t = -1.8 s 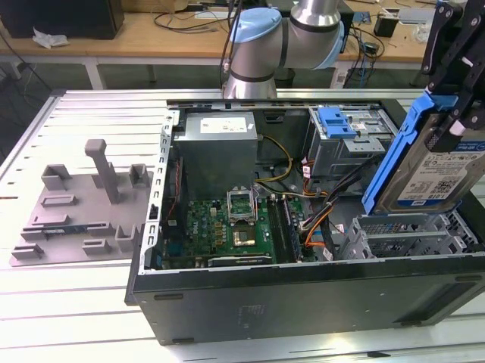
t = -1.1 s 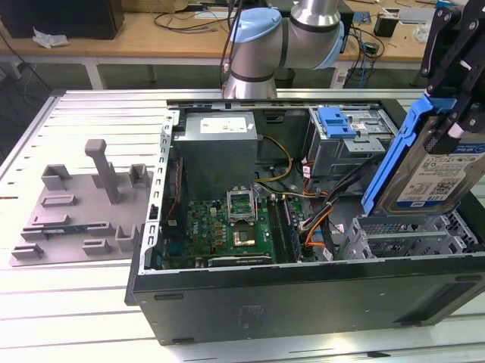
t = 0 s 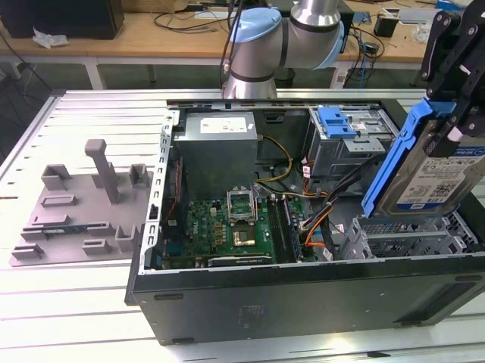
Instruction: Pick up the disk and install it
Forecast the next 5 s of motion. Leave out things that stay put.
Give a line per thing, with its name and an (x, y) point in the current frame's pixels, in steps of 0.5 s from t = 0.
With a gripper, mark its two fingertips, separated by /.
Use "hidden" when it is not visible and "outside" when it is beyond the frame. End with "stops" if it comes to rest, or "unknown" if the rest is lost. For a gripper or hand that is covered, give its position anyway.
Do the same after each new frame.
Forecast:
hard disk in blue caddy: (433, 162) (432, 163) (432, 165) (431, 168) (430, 171) (429, 173) (428, 175) (427, 177) (426, 179) (425, 181) (424, 184)
gripper: (422, 131)/(435, 149) (421, 133)/(434, 151) (420, 135)/(433, 153) (419, 139)/(432, 157) (418, 142)/(431, 161) (417, 143)/(430, 162) (417, 145)/(429, 163) (417, 146)/(429, 164) (417, 148)/(429, 166) (415, 152)/(427, 171) (413, 155)/(425, 174)

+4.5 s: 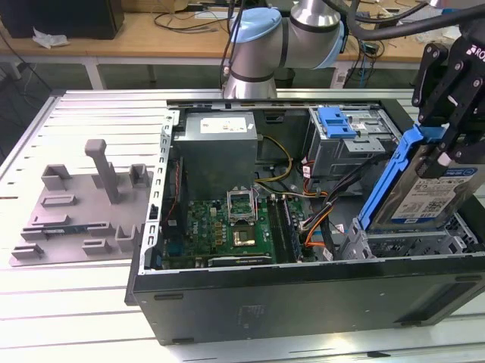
hard disk in blue caddy: (425, 181) (424, 184) (423, 186) (421, 188) (420, 190) (419, 193) (417, 196) (415, 200) (409, 210) (402, 221) (395, 233)
gripper: (415, 152)/(427, 171) (413, 155)/(425, 174) (412, 158)/(424, 176) (411, 160)/(422, 179) (410, 163)/(421, 182) (409, 167)/(420, 185) (407, 170)/(418, 189) (405, 173)/(417, 192) (404, 177)/(414, 195) (401, 178)/(414, 201) (399, 174)/(417, 206)

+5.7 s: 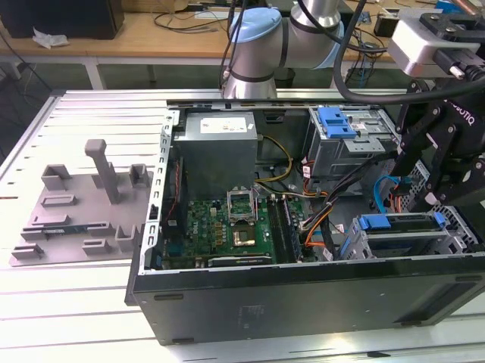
gripper: (399, 174)/(417, 206) (399, 174)/(417, 206) (397, 172)/(416, 203) (390, 160)/(407, 189) (385, 152)/(401, 179) (381, 147)/(398, 171) (381, 146)/(398, 169) (383, 145)/(400, 165) (386, 141)/(405, 159) (393, 135)/(412, 151) (400, 133)/(420, 149)

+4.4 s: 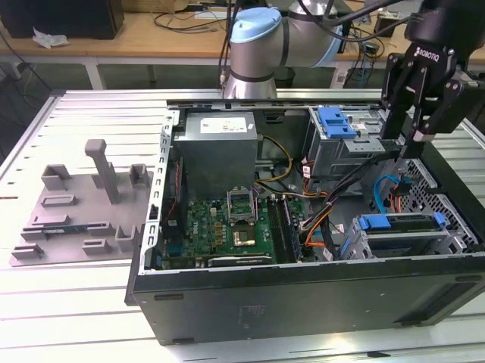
gripper: (391, 136)/(410, 153) (398, 133)/(417, 149) (413, 132)/(434, 148) (416, 133)/(435, 149) (415, 134)/(430, 149) (421, 138)/(437, 152) (427, 143)/(443, 156) (424, 149)/(440, 161) (416, 152)/(431, 164) (413, 156)/(428, 168) (412, 160)/(426, 172)

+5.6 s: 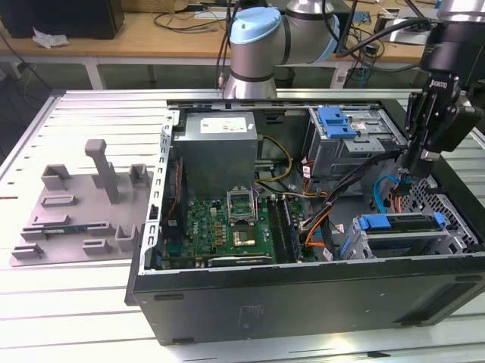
gripper: (412, 166)/(421, 174) (410, 168)/(417, 175) (411, 170)/(418, 176) (411, 171)/(418, 178) (412, 171)/(419, 178) (410, 171)/(416, 178) (409, 171)/(415, 178) (408, 171)/(414, 178) stops

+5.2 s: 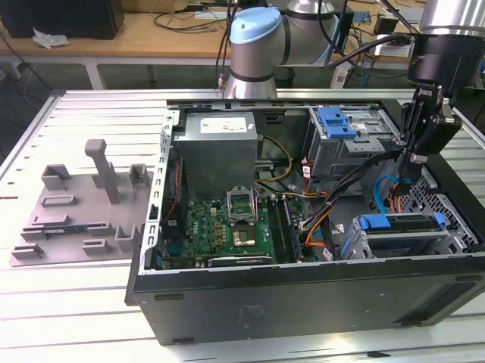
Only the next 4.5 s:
gripper: (409, 174)/(411, 176) (409, 174)/(411, 176) (409, 174)/(411, 176) (411, 176)/(412, 178) (413, 178)/(415, 180) (412, 177)/(414, 179) (414, 177)/(416, 179) (413, 180)/(415, 183) (413, 182)/(415, 185) (415, 183)/(417, 186)

